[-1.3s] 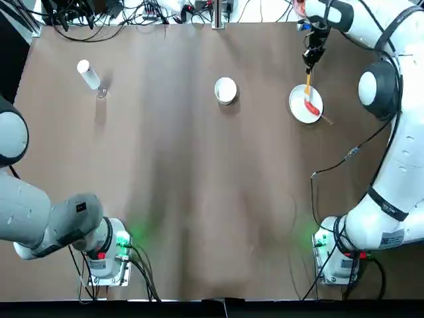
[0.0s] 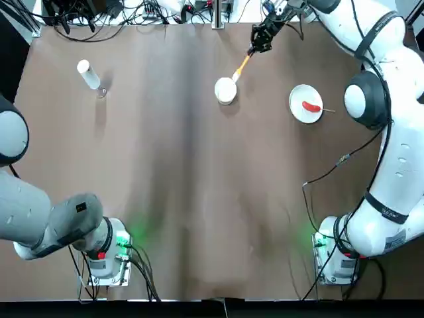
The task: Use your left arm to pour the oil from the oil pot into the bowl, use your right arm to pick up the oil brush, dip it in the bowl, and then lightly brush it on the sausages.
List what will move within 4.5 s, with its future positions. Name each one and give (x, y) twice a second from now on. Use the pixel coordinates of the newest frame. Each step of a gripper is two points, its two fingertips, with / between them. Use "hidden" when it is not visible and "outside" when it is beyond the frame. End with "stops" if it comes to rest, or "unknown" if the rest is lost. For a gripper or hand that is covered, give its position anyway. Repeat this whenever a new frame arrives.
yellow oil brush: (242, 67) (231, 74) (232, 82) (231, 85) stops
left gripper: (68, 32)/(93, 29) (69, 33)/(94, 30) (71, 35)/(96, 32) (73, 36)/(97, 33) (74, 36)/(98, 34) (75, 36)/(99, 34) stops
right gripper: (248, 54)/(251, 56) (237, 63)/(239, 65) (237, 72)/(240, 74) (236, 77)/(239, 79) (237, 78)/(241, 82) (240, 67)/(248, 79) (259, 51)/(268, 61) (291, 38)/(306, 44) (324, 24)/(343, 26) (346, 15)/(368, 14)

